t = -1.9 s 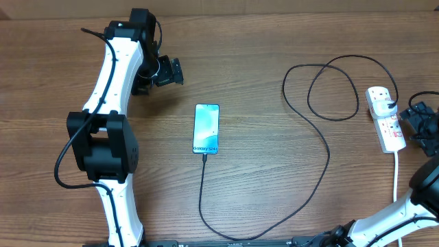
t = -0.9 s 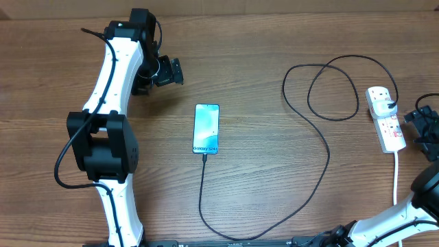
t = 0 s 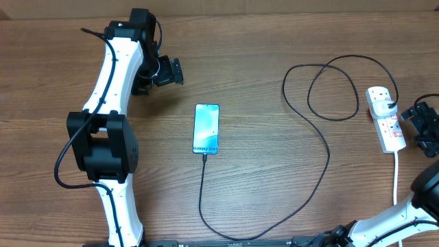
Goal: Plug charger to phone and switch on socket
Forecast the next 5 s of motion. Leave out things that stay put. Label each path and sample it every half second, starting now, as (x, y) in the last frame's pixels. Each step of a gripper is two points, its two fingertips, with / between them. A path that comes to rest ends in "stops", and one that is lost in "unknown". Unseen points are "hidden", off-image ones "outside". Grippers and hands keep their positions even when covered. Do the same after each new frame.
robot's right gripper: (403, 117)/(421, 143) (403, 116)/(420, 142) (400, 117)/(418, 143) (397, 117)/(417, 142) (397, 118)/(417, 143) (396, 119)/(416, 145) (395, 119)/(415, 145) (392, 120)/(411, 146) (392, 122)/(408, 144) (407, 119)/(423, 143) (408, 120)/(422, 141)

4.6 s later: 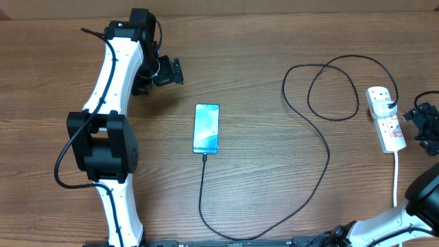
robot's right gripper: (407, 119)/(423, 143) (408, 118)/(424, 141) (407, 113)/(423, 135) (395, 119)/(412, 141) (395, 118)/(413, 140) (392, 121)/(408, 142) (397, 118)/(413, 138) (370, 115)/(388, 129) (362, 116)/(380, 128) (353, 115)/(371, 125) (336, 110)/(357, 119)

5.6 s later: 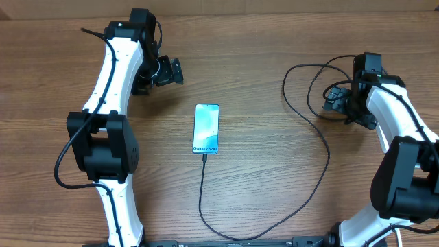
robot's left gripper: (149, 93)/(179, 83) (149, 93)/(179, 83) (149, 93)/(179, 83) (149, 90)/(180, 80) (129, 65)/(166, 53) (123, 63)/(161, 51) (119, 69)/(159, 56) (123, 67)/(161, 54) (138, 78)/(172, 69) (151, 106)/(180, 102) (153, 125)/(182, 123)

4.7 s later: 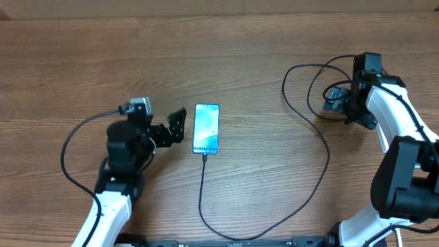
robot's left gripper: (152, 114)/(181, 112) (153, 129)/(181, 128) (148, 141)/(176, 140) (144, 145)/(172, 143) (143, 152)/(171, 150) (134, 144)/(168, 148) stops

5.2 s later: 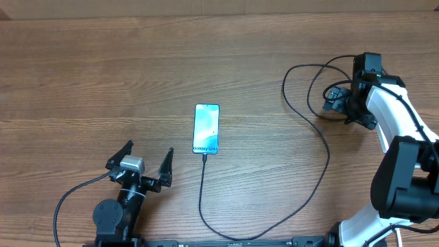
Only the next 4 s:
robot's right gripper: (331, 107)/(361, 121) (342, 91)/(375, 106) (349, 84)/(383, 101) (350, 84)/(383, 101) (350, 88)/(385, 105) (341, 111)/(374, 127) (326, 125)/(356, 141) (323, 131)/(353, 146) (319, 139)/(346, 153)

